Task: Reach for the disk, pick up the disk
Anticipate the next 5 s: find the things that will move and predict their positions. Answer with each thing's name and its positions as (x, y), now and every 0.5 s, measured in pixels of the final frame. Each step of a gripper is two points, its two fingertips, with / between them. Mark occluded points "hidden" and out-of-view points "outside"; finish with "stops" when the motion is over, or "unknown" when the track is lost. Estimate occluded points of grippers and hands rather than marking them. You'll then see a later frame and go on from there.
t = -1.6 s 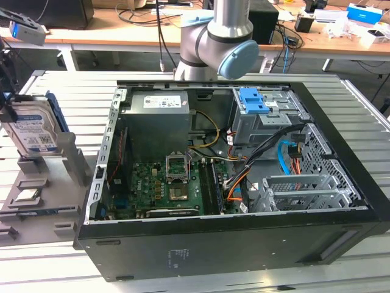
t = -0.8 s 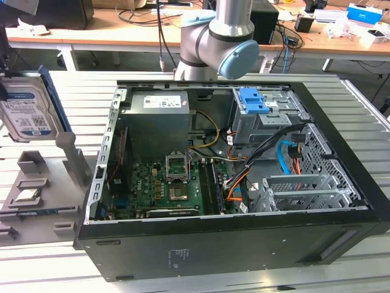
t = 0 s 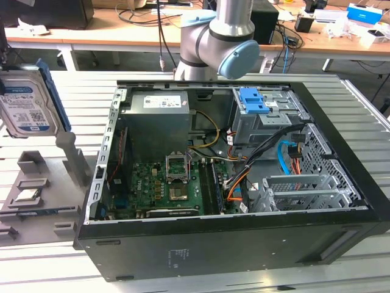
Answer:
hard disk in blue caddy: (27, 102) (26, 98) (25, 95) (24, 91) (23, 88) (21, 83) (19, 78) (17, 74) (15, 68) (14, 64) (12, 59)

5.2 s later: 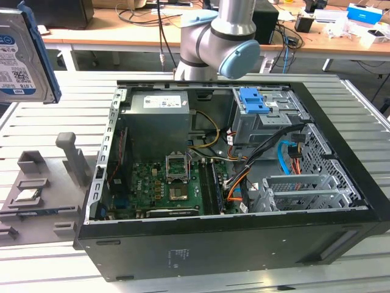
hard disk in blue caddy: (11, 57) (9, 52) (7, 47) (6, 43) (4, 39) (4, 38) (8, 38) (17, 38) (28, 38) (41, 38) (53, 38)
black robot gripper: outside outside outside outside outside outside outside outside outside (6, 20)/(12, 15) (17, 20)/(23, 15)

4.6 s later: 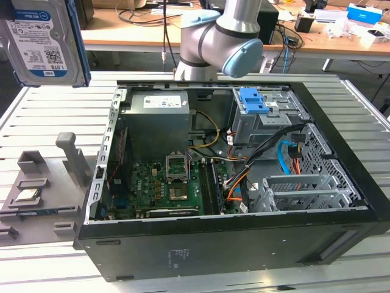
hard disk in blue caddy: (43, 38) (55, 38) (68, 38) (79, 39) (89, 39) (99, 39) (109, 39) (119, 39) (130, 39) (141, 40) (145, 40)
black robot gripper: (6, 20)/(12, 15) (20, 20)/(26, 15) (34, 21)/(39, 15) (47, 21)/(51, 15) (58, 21)/(63, 16) (70, 21)/(74, 16) (82, 21)/(85, 16) (94, 22)/(97, 16) (107, 22)/(109, 17) (118, 23)/(120, 17) (123, 23)/(125, 18)

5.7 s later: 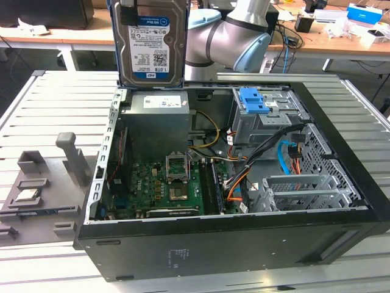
hard disk in blue caddy: (151, 42) (154, 43) (156, 44) (158, 45) (161, 46) (163, 47) (165, 48) (167, 49) (172, 50) (178, 51) (184, 52)
black robot gripper: (129, 25)/(131, 20) (132, 27)/(134, 21) (135, 28)/(136, 23) (137, 29)/(138, 24) (140, 31)/(141, 25) (142, 32)/(143, 26) (145, 33)/(145, 28) (147, 35)/(148, 29) (152, 36)/(153, 30) (159, 37)/(159, 31) (166, 39)/(166, 33)

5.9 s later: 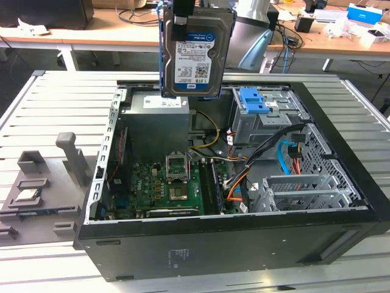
hard disk in blue caddy: (195, 54) (197, 55) (198, 56) (199, 58) (200, 61) (201, 63) (201, 66) (202, 69) (202, 71) (203, 74) (203, 77)
black robot gripper: (179, 41)/(178, 35) (180, 42)/(180, 36) (182, 44)/(181, 37) (184, 46)/(183, 39) (184, 48)/(183, 42) (184, 51)/(184, 45) (185, 54)/(184, 47) (185, 57)/(184, 50) (185, 60)/(185, 52) (186, 63)/(185, 55) (186, 66)/(185, 58)

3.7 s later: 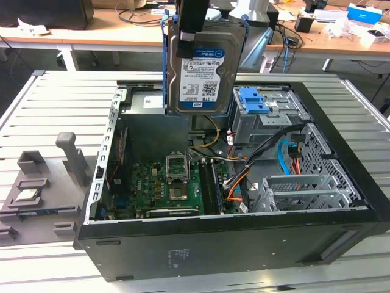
hard disk in blue caddy: (202, 70) (202, 72) (203, 75) (204, 78) (204, 81) (205, 84) (206, 87) (207, 91) (207, 94) (208, 98) (209, 102)
black robot gripper: (185, 58)/(185, 51) (186, 61)/(185, 53) (186, 64)/(185, 56) (186, 67)/(185, 59) (186, 70)/(185, 62) (187, 73)/(186, 65) (187, 77)/(186, 68) (187, 80)/(186, 72) (188, 84)/(187, 75) (188, 88)/(187, 79) (189, 92)/(187, 83)

